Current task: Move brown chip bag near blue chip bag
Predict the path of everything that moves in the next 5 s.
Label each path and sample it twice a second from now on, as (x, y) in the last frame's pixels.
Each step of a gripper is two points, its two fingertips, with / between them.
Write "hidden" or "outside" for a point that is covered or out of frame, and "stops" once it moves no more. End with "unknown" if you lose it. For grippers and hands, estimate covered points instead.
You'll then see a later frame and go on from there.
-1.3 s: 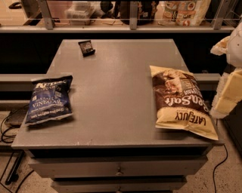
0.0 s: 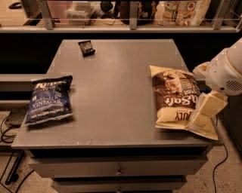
brown chip bag: (181, 101) (181, 101) (181, 100) (181, 97) (181, 95) (149, 88) (133, 88) (126, 90) (109, 89) (104, 93) (98, 96)
robot gripper: (194, 71)/(192, 127) (189, 79)/(187, 124) (184, 87)/(181, 120) (181, 90)/(180, 115) (181, 89)/(182, 110) (151, 74)/(154, 90) (136, 71)/(139, 85) (129, 74)/(132, 87) (113, 74)/(116, 86) (107, 65)/(113, 93) (101, 56)/(109, 99)

